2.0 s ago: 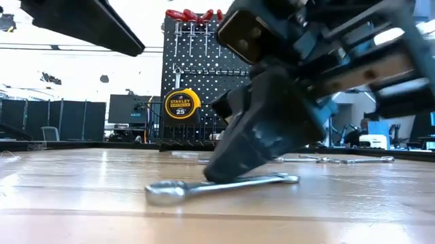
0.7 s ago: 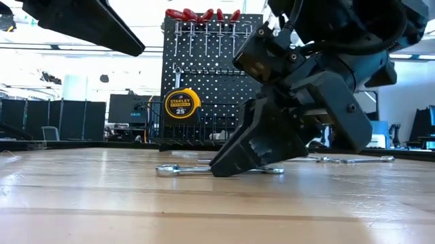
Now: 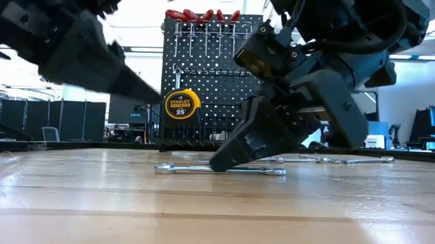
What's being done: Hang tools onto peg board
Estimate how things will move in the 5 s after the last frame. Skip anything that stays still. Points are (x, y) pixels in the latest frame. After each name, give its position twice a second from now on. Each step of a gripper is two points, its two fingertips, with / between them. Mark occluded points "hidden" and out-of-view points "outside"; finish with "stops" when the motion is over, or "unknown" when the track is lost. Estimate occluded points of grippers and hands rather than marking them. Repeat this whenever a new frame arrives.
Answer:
large silver combination wrench: (220, 170) (223, 173) (228, 174) (233, 174) (228, 173) (218, 172) (217, 172) (220, 172) (223, 173) (227, 175) (215, 170)
robot's left gripper: (160, 95)/(157, 93) (176, 151)/(175, 152) (173, 170)/(173, 170) (160, 202)/(160, 202) (178, 178)/(178, 178) (190, 123)/(190, 124) (190, 128)/(190, 133) (208, 146)/(207, 148) (216, 170)/(217, 177) (202, 216)/(202, 217) (206, 170)/(206, 170)
robot's right gripper: (216, 166)/(215, 166) (220, 128)/(219, 128) (231, 116)/(230, 115) (251, 142)/(243, 139) (246, 198)/(239, 190) (234, 185)/(233, 185) (234, 114)/(231, 118) (288, 142)/(275, 143) (289, 142)/(277, 143) (291, 137)/(277, 137) (255, 109)/(248, 109)

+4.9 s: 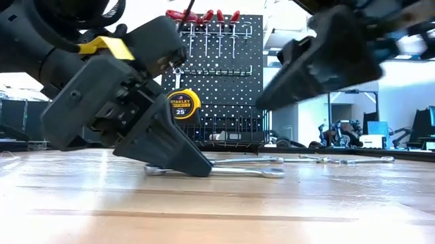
large silver combination wrench: (214, 171) (217, 165) (217, 164) (227, 122) (238, 69) (232, 47) (226, 47) (220, 43) (199, 40) (197, 57) (199, 71)
robot's left gripper: (206, 177)/(206, 177) (215, 157)/(215, 157) (214, 157)/(214, 157) (198, 109)/(198, 109) (163, 84)/(164, 81) (198, 58)/(205, 42) (210, 46)/(219, 32) (204, 12)/(207, 4) (163, 3)/outside (161, 10)/(163, 4) (161, 10)/(163, 5)
robot's right gripper: (266, 105)/(257, 107) (224, 174)/(222, 166) (231, 172)/(228, 166) (234, 180)/(234, 179) (245, 77)/(245, 76) (231, 53)/(232, 52) (225, 49)/(226, 48) (224, 55)/(225, 54) (200, 55)/(201, 55) (195, 54)/(196, 55) (190, 63)/(190, 64)

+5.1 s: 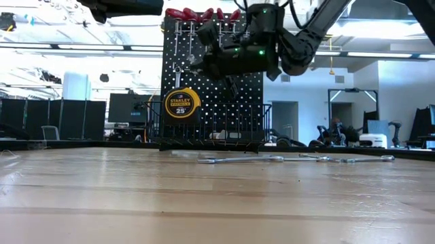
large silver combination wrench: (199, 74) (199, 78) (199, 82) (199, 84) (198, 86) (194, 89) (194, 89) (194, 89) (194, 89) hidden hidden
robot's left gripper: (161, 10)/(163, 4) (161, 10)/(163, 4) (161, 9)/(164, 4) (162, 9)/(164, 4) (162, 8)/(164, 3) (161, 7)/(163, 2) (160, 6)/(162, 0) (156, 2)/outside (159, 13)/(160, 8) (209, 75)/(211, 71) (266, 140)/(276, 145)
robot's right gripper: (192, 66)/(192, 68) (192, 70)/(192, 71) (193, 76)/(194, 77) (196, 77)/(196, 79) (191, 76)/(196, 85) (186, 85)/(196, 97) (187, 46)/(196, 54) (266, 8)/(260, 13) (306, 76)/(295, 82) (277, 99)/(277, 103) (303, 56)/(308, 60)

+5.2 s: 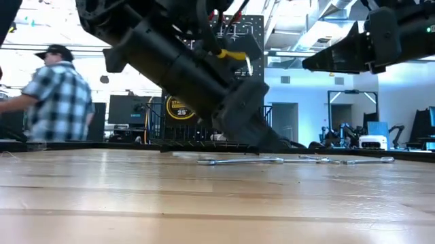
long silver combination wrench: (241, 161) (244, 162) (239, 160) (231, 154) (232, 150) (234, 155) (236, 157) (238, 156) (233, 126) (228, 89) (208, 73)
robot's left gripper: (267, 136)/(282, 142) (251, 162)/(261, 165) (243, 173)/(244, 174) (248, 141)/(248, 141) (249, 140)/(249, 140) (250, 139)/(250, 139) (232, 156)/(236, 159) (217, 164)/(217, 166) (220, 162)/(220, 162) (227, 96)/(227, 96) (222, 56)/(222, 56)
robot's right gripper: (302, 63)/(308, 65) (303, 63)/(308, 66) (304, 62)/(308, 65) (305, 64)/(305, 68) (293, 153)/(284, 152) (274, 164)/(273, 164) (276, 167)/(275, 166) (277, 162)/(276, 162) (283, 162)/(281, 161) (320, 100)/(319, 101) (312, 101)/(312, 101)

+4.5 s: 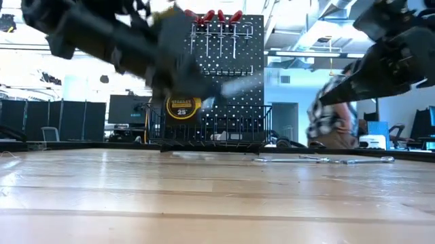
long silver combination wrench: (228, 89) (208, 73) (192, 67) (181, 76) (184, 79) (190, 79) (192, 81) (194, 85) (199, 98) (185, 130) (185, 130)
robot's left gripper: (227, 96)/(227, 96) (222, 56)/(222, 56) (192, 61)/(192, 61) (190, 72)/(190, 72) (191, 76)/(191, 76) (204, 72)/(204, 72) (198, 75)/(198, 75) (197, 79)/(199, 76) (196, 78)/(202, 70) (191, 42)/(197, 36) (168, 49)/(173, 45)
robot's right gripper: (320, 100)/(319, 101) (312, 101)/(312, 101) stops

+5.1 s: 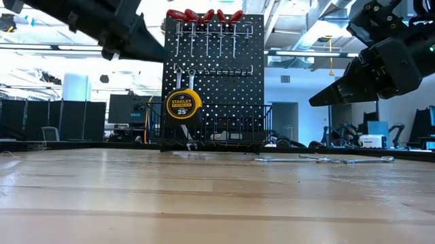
medium silver combination wrench: (292, 160) (292, 160) (292, 160) (292, 160) (290, 160) (289, 160) (283, 163) (277, 165) (271, 168) (265, 168) (260, 167)
robot's right gripper: (310, 102)/(310, 102) (321, 114)/(320, 112) (334, 123)/(324, 118) (299, 139)/(293, 137) (289, 170)/(284, 167) (289, 180)/(286, 177) (248, 144)/(247, 145) (294, 108)/(283, 113) (305, 121)/(293, 128) (289, 167)/(274, 169) (269, 154)/(261, 159)

